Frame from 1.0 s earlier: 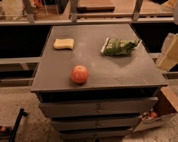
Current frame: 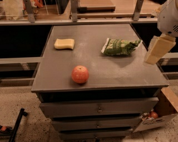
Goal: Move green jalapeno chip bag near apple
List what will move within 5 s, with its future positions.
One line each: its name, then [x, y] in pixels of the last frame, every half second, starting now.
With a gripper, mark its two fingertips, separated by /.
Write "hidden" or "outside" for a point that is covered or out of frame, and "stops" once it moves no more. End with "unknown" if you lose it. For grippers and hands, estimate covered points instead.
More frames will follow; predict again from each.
green jalapeno chip bag: [120, 47] [120, 47] [120, 47] [120, 47] [120, 47] [120, 47] [119, 46] [117, 45] [115, 45] [107, 48] [100, 51]
robot gripper: [147, 64]/[153, 13] [140, 65]/[144, 21] [139, 65]/[143, 22] [134, 64]/[131, 24] [131, 62]/[123, 27] [128, 61]/[122, 31] [125, 57]/[121, 34] [122, 52]/[119, 37] [118, 46]/[117, 39] [112, 49]/[110, 41] [106, 53]/[103, 43]

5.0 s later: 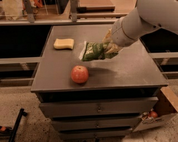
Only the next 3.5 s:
green jalapeno chip bag: [100, 51] [94, 54] [91, 53] [89, 54] [90, 55] [90, 57] stops
robot gripper: [106, 53]/[103, 43] [100, 55]/[97, 45] [96, 55]/[94, 45] [94, 56]/[92, 42] [95, 60]/[92, 34] [96, 64]/[91, 26] [97, 65]/[91, 22] [97, 64]/[90, 21]

